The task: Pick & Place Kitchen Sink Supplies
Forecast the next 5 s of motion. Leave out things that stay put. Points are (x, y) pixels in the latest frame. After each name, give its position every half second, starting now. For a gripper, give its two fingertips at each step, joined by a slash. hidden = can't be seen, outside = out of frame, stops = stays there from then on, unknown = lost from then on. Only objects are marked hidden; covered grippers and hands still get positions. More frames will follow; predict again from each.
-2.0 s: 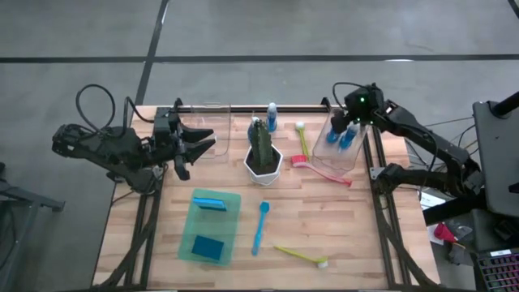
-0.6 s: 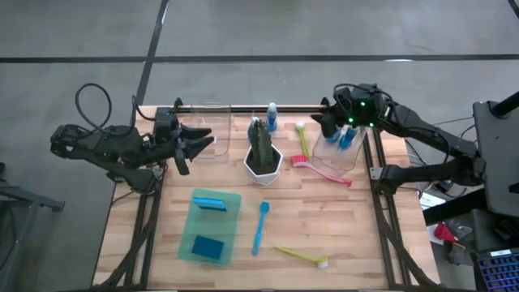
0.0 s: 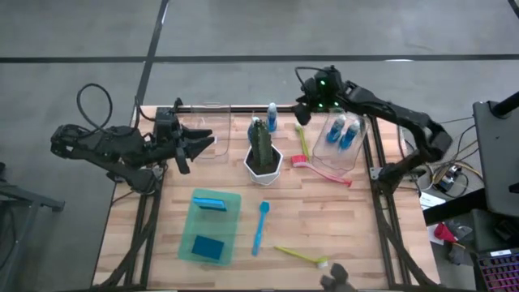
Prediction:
slim blue soap bottle: (272, 118) (272, 118) (272, 118) (271, 118) (270, 116) (270, 113) (283, 112) (296, 111) (318, 120) (333, 138) (341, 149)
robot's right gripper: (289, 109)/(294, 102) (274, 109)/(278, 102) (271, 107)/(274, 99) (269, 113)/(271, 105) (268, 109)/(270, 104) (268, 102)/(270, 97) (275, 97)/(277, 93) (295, 93)/(297, 89) (320, 109)/(324, 105) (337, 128)/(341, 124) (345, 138)/(349, 135)

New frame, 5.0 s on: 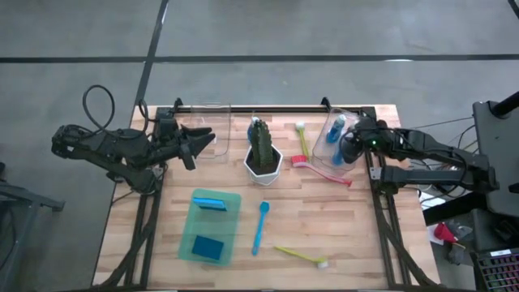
robot's right gripper: (345, 138)/(349, 135) (346, 143)/(351, 140) (343, 145)/(350, 140) (340, 139)/(350, 133) (331, 120)/(338, 115) (307, 116)/(315, 111) (288, 99)/(294, 95) (277, 108)/(280, 100) (265, 122)/(266, 113) (259, 121)/(259, 112) (256, 124)/(256, 114)

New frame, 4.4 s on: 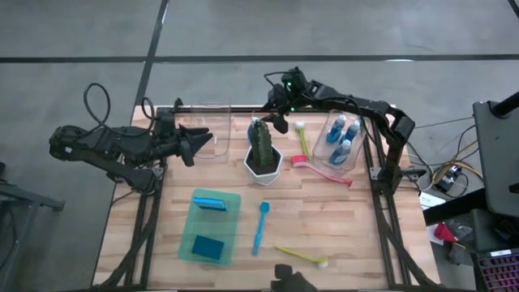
wide blue soap bottle: (255, 131) (255, 131) (255, 131) (256, 128) (258, 122) (260, 116) (292, 105) (320, 117) (330, 130) (330, 137) (331, 140)
robot's right gripper: (260, 120)/(260, 111) (256, 123)/(255, 114) (256, 125)/(256, 116) (252, 125)/(253, 116) (251, 125)/(252, 119) (257, 108)/(258, 103) (285, 92)/(289, 87) (322, 97)/(328, 95) (334, 118)/(340, 116) (333, 126)/(340, 124) (327, 126)/(334, 123)

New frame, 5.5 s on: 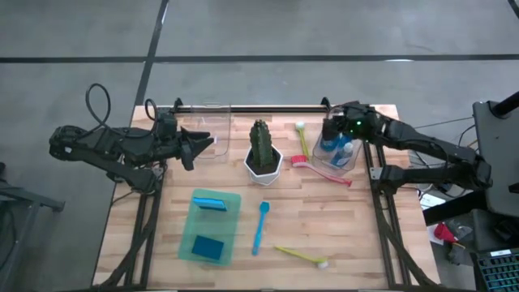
lime green dish brush: (302, 256) (302, 256) (302, 256) (302, 256) (302, 256) (303, 256) (294, 239) (279, 211) (271, 178) (265, 143) (245, 142)
robot's left gripper: (209, 134)/(213, 138) (209, 134)/(213, 139) (210, 136)/(214, 141) (213, 143)/(217, 147) (214, 145)/(218, 149) (214, 146)/(218, 150) (214, 146)/(218, 150) (221, 150)/(221, 156) (216, 141)/(213, 148) (214, 134)/(211, 141) (218, 133)/(215, 141)
robot's right gripper: (323, 120)/(331, 118) (307, 159)/(308, 157) (314, 213)/(315, 211) (312, 258)/(314, 251) (309, 261)/(311, 253) (311, 259)/(312, 252) (311, 253)/(311, 252) (289, 229)/(289, 228) (263, 168)/(264, 167) (255, 144)/(256, 143) (246, 151)/(247, 150)

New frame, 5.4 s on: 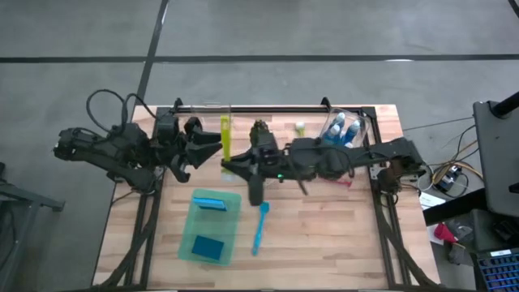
lime green dish brush: (226, 148) (221, 147) (216, 144) (210, 140) (203, 136) (192, 127) (173, 109) (184, 111) (193, 117) (200, 127) (207, 136)
robot's left gripper: (223, 136)/(221, 143) (216, 135)/(212, 143) (217, 137)/(214, 145) (219, 139)/(217, 144) (216, 140)/(216, 142) (195, 116)/(195, 118) (173, 101)/(175, 101) (185, 104)/(187, 105) (193, 103)/(195, 103) (203, 117)/(205, 117) (206, 127)/(207, 127)
robot's right gripper: (223, 163)/(224, 161) (211, 161)/(212, 159) (209, 159)/(209, 158) (208, 158)/(208, 157) (207, 158)/(209, 154) (207, 160)/(209, 151) (209, 157)/(211, 149) (227, 128)/(229, 120) (248, 116)/(249, 110) (258, 107)/(259, 103) (260, 105)/(261, 102)

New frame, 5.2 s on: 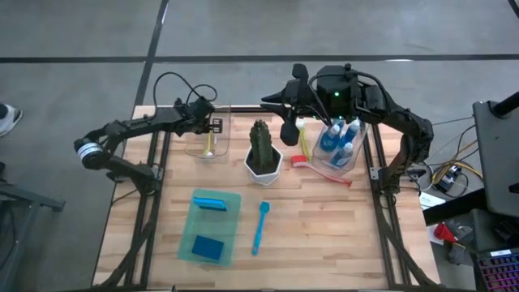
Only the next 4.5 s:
robot's left gripper: (206, 125)/(207, 125) (207, 109)/(208, 108) (198, 101)/(198, 101) (196, 97)/(196, 97) (200, 104)/(200, 104) (196, 122)/(190, 125) (194, 128)/(187, 130) (193, 128)/(185, 131) stops
robot's right gripper: (261, 105)/(262, 102) (264, 104)/(265, 100) (277, 140)/(278, 138) (279, 183)/(281, 182) (271, 214)/(273, 213) (261, 217)/(268, 220) (254, 224)/(260, 225) (254, 222)/(261, 222) stops

